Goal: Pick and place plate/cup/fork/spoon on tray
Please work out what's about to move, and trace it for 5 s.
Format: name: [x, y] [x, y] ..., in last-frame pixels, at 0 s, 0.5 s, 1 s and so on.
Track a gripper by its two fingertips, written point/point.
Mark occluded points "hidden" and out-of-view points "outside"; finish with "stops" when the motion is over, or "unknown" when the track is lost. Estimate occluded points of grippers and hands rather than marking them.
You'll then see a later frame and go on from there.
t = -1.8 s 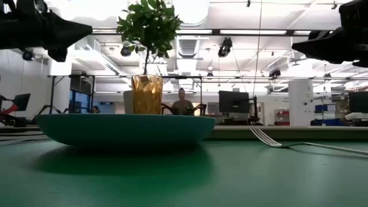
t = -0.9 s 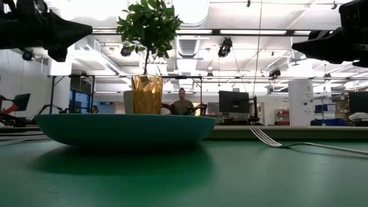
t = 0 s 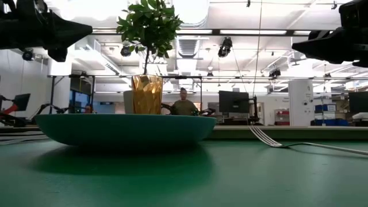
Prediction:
robot's left gripper: [97, 48]/[97, 48] [97, 48]/[97, 48] [92, 34]/[92, 34] [87, 21]/[87, 21] [117, 13]/[117, 13] outside [131, 34]/[131, 34] [113, 92]/[113, 92] [103, 100]/[99, 93] [108, 125]/[95, 123] [107, 153]/[101, 155]
robot's right gripper: [296, 52]/[296, 52] [295, 47]/[295, 47] [295, 29]/[295, 29] [291, 27]/[291, 27] [301, 0]/[301, 0] outside outside outside stops

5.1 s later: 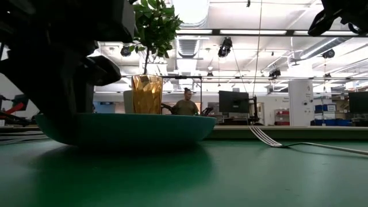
teal plate: [125, 131] [131, 104] [172, 49] [220, 37] [229, 63] [230, 95] [227, 111] [226, 114] [228, 121] [228, 124] [228, 124]
robot's left gripper: [106, 154]/[102, 155] [113, 114]/[113, 114] [158, 40]/[158, 40] [217, 28]/[217, 28] [241, 51]/[241, 51] [242, 88]/[242, 88] [243, 105]/[243, 105] [239, 110]/[239, 110] [238, 110]/[240, 111] [239, 107]/[244, 109] [237, 26]/[239, 26]

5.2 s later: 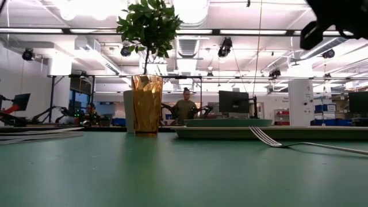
metal spoon: hidden hidden hidden hidden hidden hidden hidden hidden [316, 70] [282, 86] [290, 108]
robot's left gripper: outside outside [155, 0]/outside [154, 5]/[151, 3] [133, 9]/[130, 5] [119, 2]/outside [120, 6]/[116, 2] [120, 6]/[116, 2] [120, 2]/outside stops
robot's right gripper: [297, 3]/[297, 3] [275, 2]/[275, 2] [276, 15]/[276, 15] outside outside outside outside outside [298, 70]/[298, 71] [267, 87]/[268, 87] [290, 110]/[290, 110]

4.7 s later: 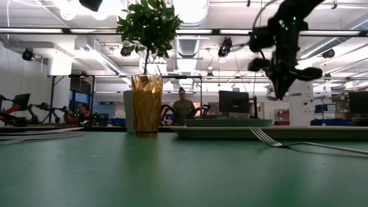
metal spoon: [283, 97] [295, 115] [291, 118] hidden hidden hidden hidden hidden hidden hidden hidden
robot's right gripper: [278, 98]/[278, 98] [290, 114]/[290, 114] [285, 117]/[285, 117] [285, 127]/[285, 127] [282, 131]/[284, 131] [284, 119]/[292, 119] [283, 95]/[289, 97] [287, 89]/[289, 93] [302, 123]/[302, 126] [300, 135]/[300, 134] [302, 135]/[303, 134]

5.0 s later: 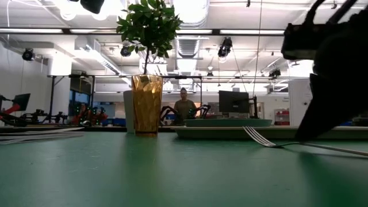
metal fork: [307, 143] [305, 130] [300, 113] [290, 80] [298, 103] [308, 120] hidden hidden hidden hidden hidden
robot's right gripper: [302, 135]/[303, 134] [301, 152]/[302, 151] [290, 102]/[290, 102] [277, 86]/[277, 86] [287, 109]/[287, 109] [301, 122]/[301, 122] [305, 127]/[306, 127] [300, 123]/[305, 123] [259, 87]/[264, 89] [221, 62]/[225, 65] [179, 51]/[184, 56]

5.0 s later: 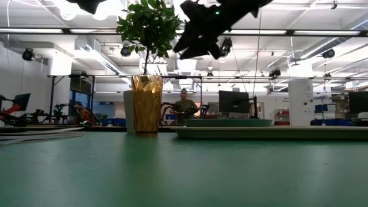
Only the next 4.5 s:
amber faceted cup: [147, 105] [147, 105] [147, 105] [149, 105] [150, 104] [190, 85] [230, 67] [263, 87] [268, 103] [271, 107]
robot's right gripper: [179, 51]/[184, 56] [158, 58]/[162, 61] [147, 66]/[151, 68] [147, 77]/[150, 77] [148, 78]/[148, 78] [166, 48]/[166, 48] [220, 46]/[220, 46] [256, 69]/[256, 69] [257, 82]/[257, 82] [260, 87]/[260, 87]

